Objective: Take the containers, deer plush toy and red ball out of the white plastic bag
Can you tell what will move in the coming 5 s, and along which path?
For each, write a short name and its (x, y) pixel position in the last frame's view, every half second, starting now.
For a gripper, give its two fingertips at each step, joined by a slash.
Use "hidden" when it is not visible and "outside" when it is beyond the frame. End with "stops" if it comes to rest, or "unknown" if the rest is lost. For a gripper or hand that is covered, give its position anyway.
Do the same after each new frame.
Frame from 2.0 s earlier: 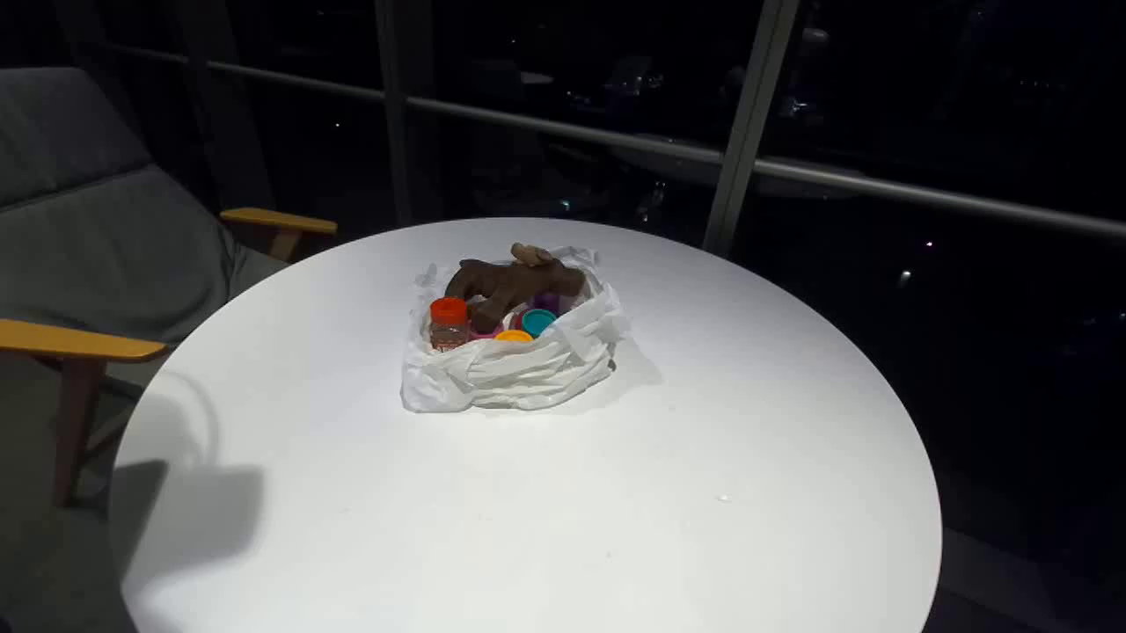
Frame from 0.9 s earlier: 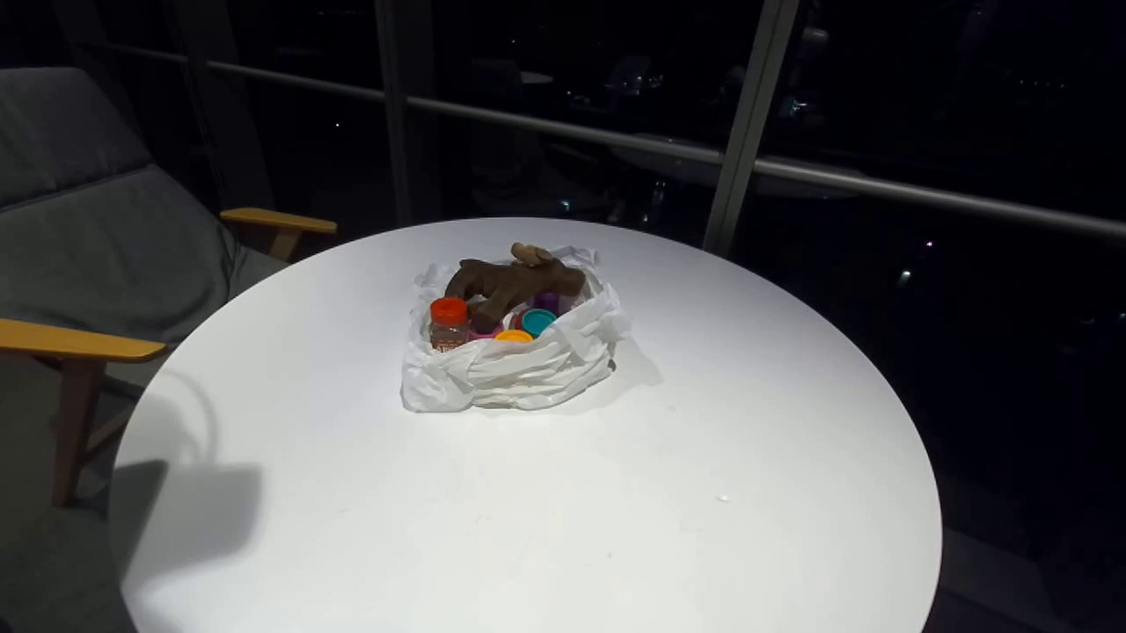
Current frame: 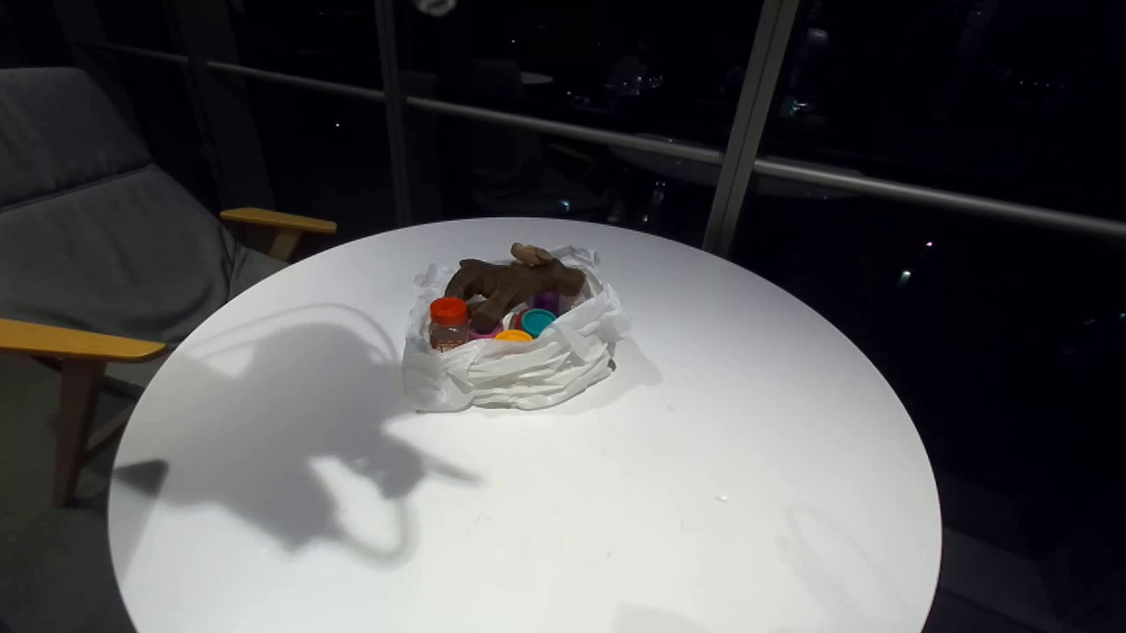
spice jar with red cap: (452, 339) (452, 339) (452, 339) (452, 339) (452, 339) (451, 334) (444, 300) (481, 299) (550, 375) (573, 435) (565, 464)
gripper: (430, 76)/(296, 76) (452, 272)/(375, 249) (457, 303)/(392, 279) (468, 314)/(408, 292) (479, 327)/(421, 306) (469, 327)/(438, 316) (456, 285)/(423, 275) (481, 235)/(442, 223) (596, 380)/(554, 360) (594, 423)/(559, 398) (584, 454)/(555, 422)

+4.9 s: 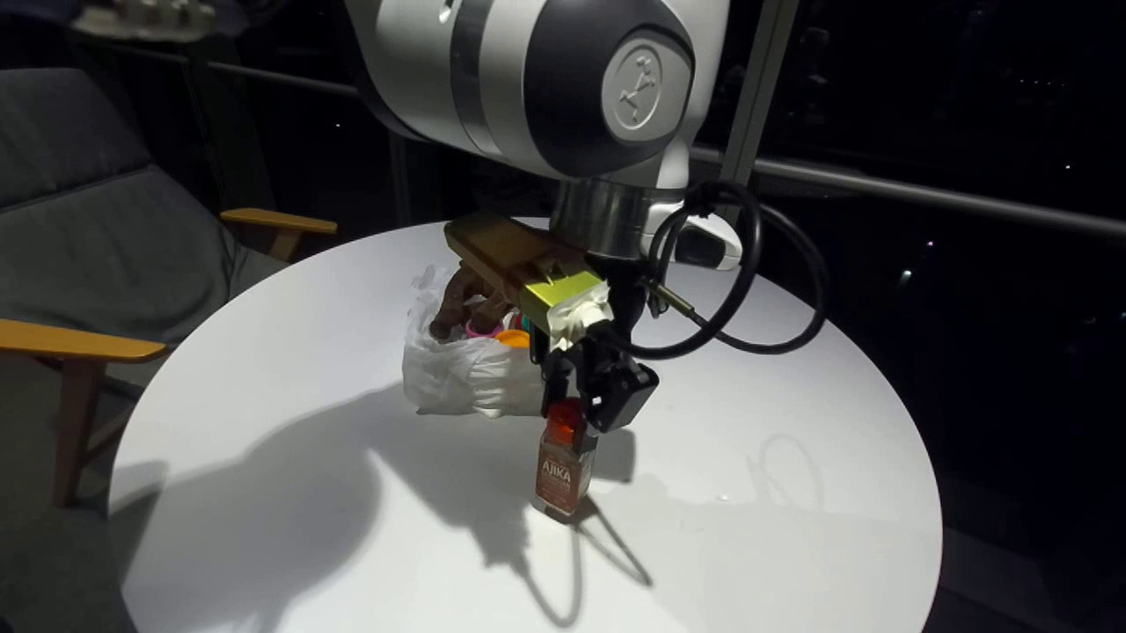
brown deer plush toy: (505, 288) (505, 288) (505, 288) (505, 288) (504, 289) (503, 290) (496, 266) (488, 237) (471, 211) (400, 214) (295, 237)
gripper: (584, 451)/(555, 420) (596, 466)/(550, 414) (562, 343)/(507, 300) (528, 259)/(482, 227) (538, 276)/(501, 242) (523, 285)/(490, 250) (513, 303)/(490, 278) (507, 271)/(502, 265) (465, 197)/(462, 194) (383, 193)/(379, 190) (308, 210)/(303, 208)

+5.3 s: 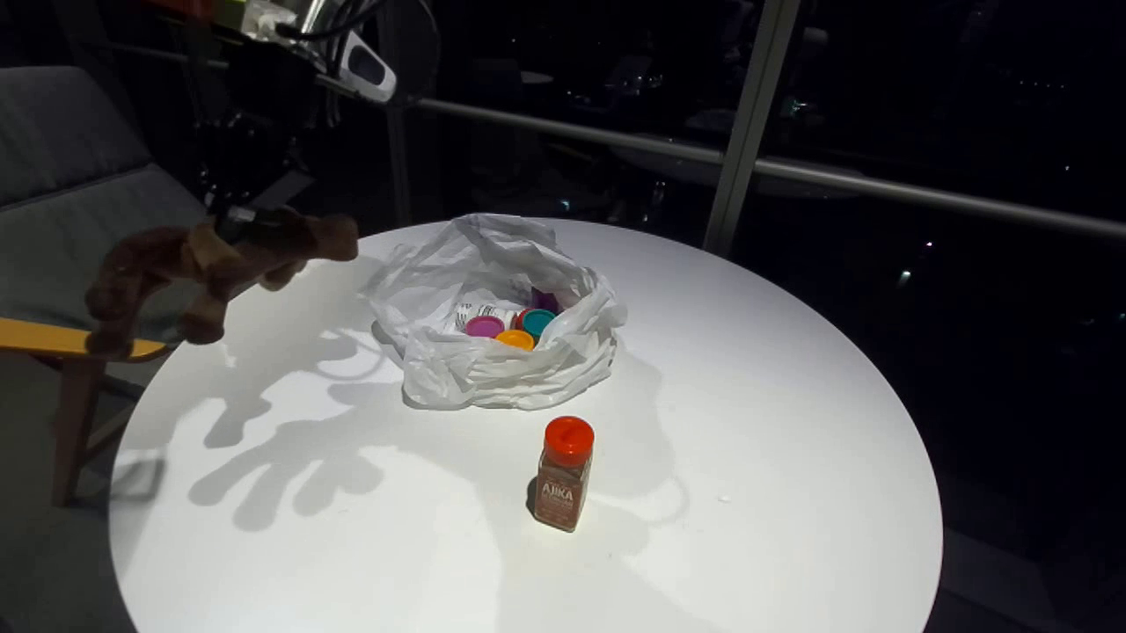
brown deer plush toy: (211, 265) (224, 355) (268, 379) (278, 385) stops
gripper: (224, 244)/(218, 241) (228, 339)/(223, 336) (273, 354)/(255, 345) (324, 281)/(271, 255) (425, 284)/(366, 254) (480, 305)/(422, 280) (527, 308)/(470, 289) (551, 330)/(500, 303) (566, 334)/(522, 302) (561, 350)/(525, 320) (558, 345)/(536, 327)

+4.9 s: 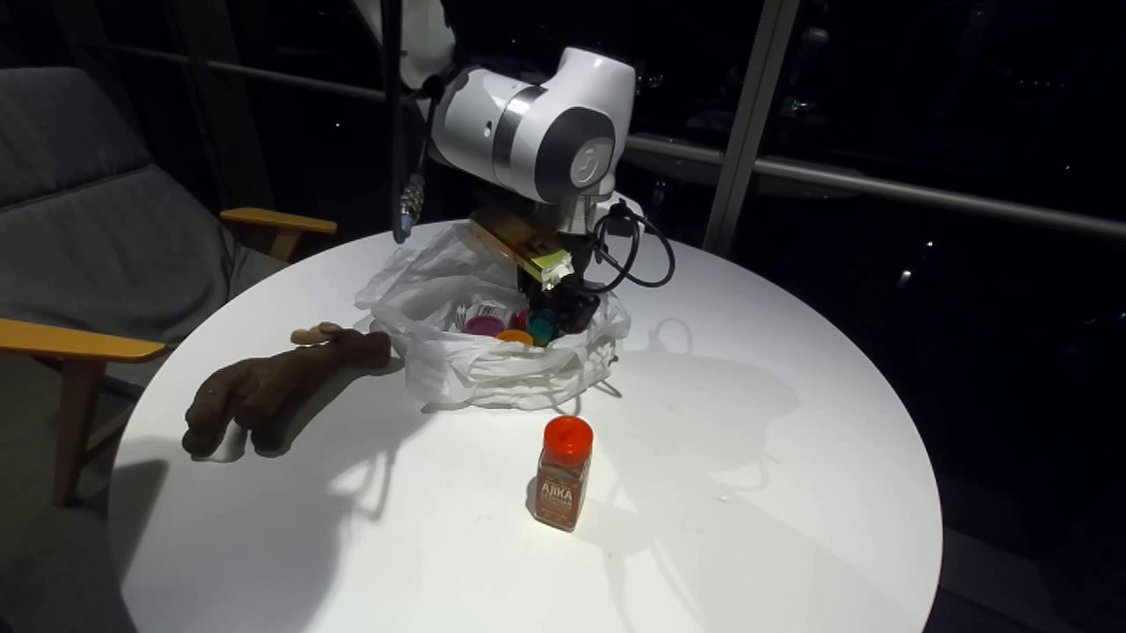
dough tub with teal lid: (544, 336) (491, 325) (438, 314) (428, 349) (445, 415) (455, 448) (459, 459) stops
gripper: (557, 347)/(536, 328) (553, 291)/(531, 274) (471, 287)/(445, 273) (449, 378)/(419, 362) (479, 437)/(446, 420) (482, 468)/(449, 451) (510, 430)/(449, 406) (468, 294)/(403, 283) (467, 302)/(393, 298) (487, 287)/(416, 284) (483, 321)/(413, 316)

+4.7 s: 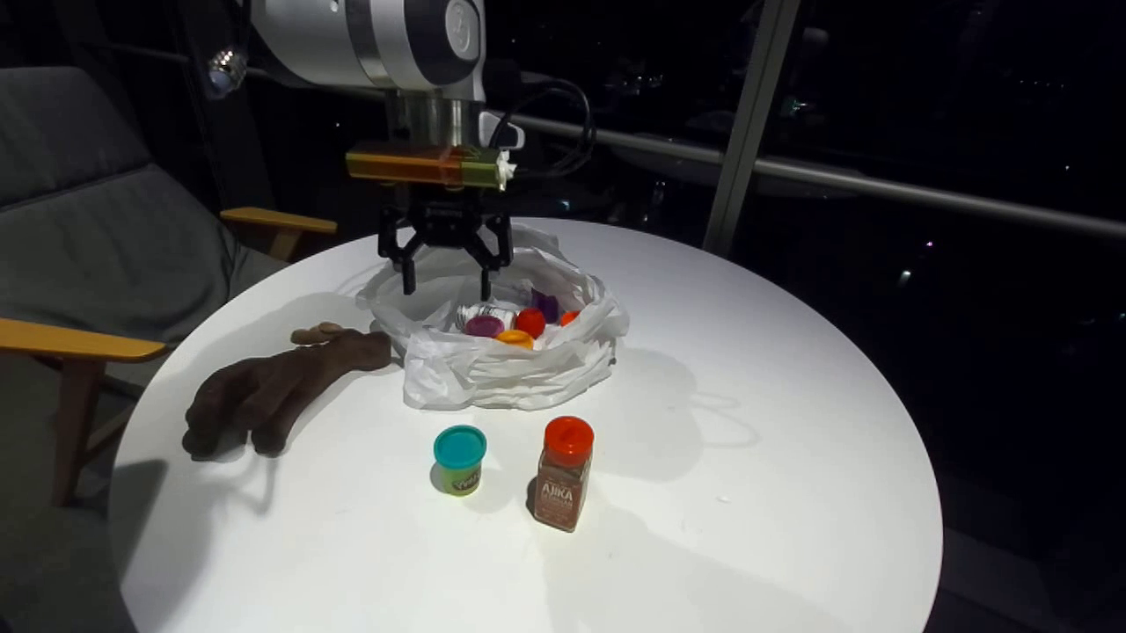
dough tub with pink lid: (486, 339) (486, 339) (486, 339) (486, 339) (486, 339) (488, 339) (490, 327) (472, 302) (417, 302) (368, 364) (363, 423)
gripper: (485, 299)/(415, 294) (483, 329)/(415, 325) (499, 312)/(433, 311) (524, 318)/(461, 318) (532, 323)/(471, 323) (523, 334)/(465, 333) (510, 334)/(475, 334) (502, 294)/(466, 295) (451, 281)/(413, 281) (377, 365)/(336, 362) (392, 438)/(352, 431)

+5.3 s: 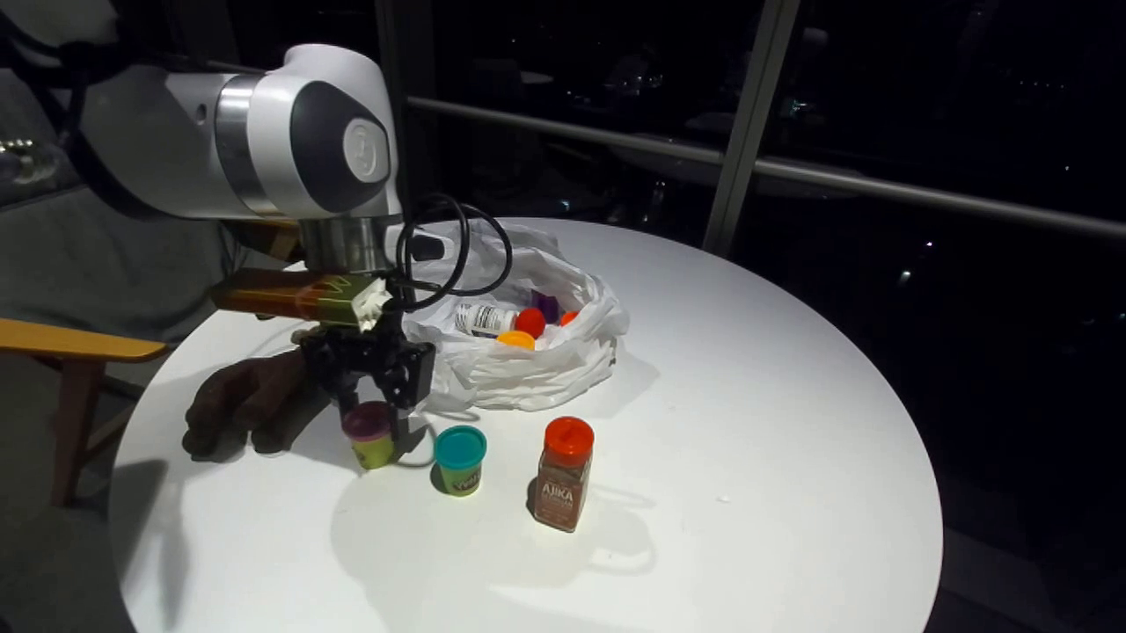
dough tub with orange lid: (514, 352) (514, 352) (514, 352) (514, 352) (514, 352) (514, 352) (514, 352) (513, 340) (511, 306) (490, 282) (388, 303)
gripper: (399, 435)/(355, 428) (431, 308)/(359, 302) (488, 277)/(415, 268) (495, 303)/(425, 288) (504, 331)/(437, 317) (537, 335)/(474, 322) (550, 352)/(488, 339) (548, 356)/(501, 346) (553, 330)/(520, 324) (529, 262)/(495, 259) (434, 283)/(397, 279)

